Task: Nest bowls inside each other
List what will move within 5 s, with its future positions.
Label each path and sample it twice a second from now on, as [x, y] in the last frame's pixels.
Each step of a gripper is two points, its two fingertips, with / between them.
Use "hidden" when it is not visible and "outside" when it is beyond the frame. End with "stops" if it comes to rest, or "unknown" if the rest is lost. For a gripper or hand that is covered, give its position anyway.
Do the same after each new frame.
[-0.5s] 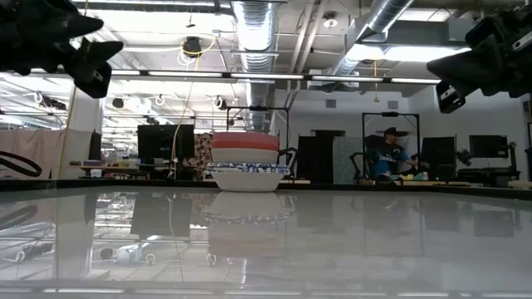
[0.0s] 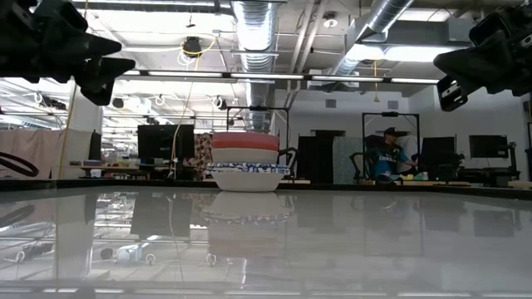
robot's left gripper: [129, 61]/[117, 45] [130, 63]/[117, 48] [136, 77]/[126, 64] [137, 82]/[129, 68] [141, 92]/[135, 79] [141, 92]/[135, 79] [141, 92]/[135, 79] [141, 92]/[135, 79] [141, 92]/[135, 79] [141, 92]/[135, 79] [143, 101]/[140, 89]
robot's right gripper: [438, 62]/[435, 65] [441, 47]/[438, 49] [441, 44]/[438, 46] [440, 55]/[437, 57] [440, 62]/[437, 64] stops

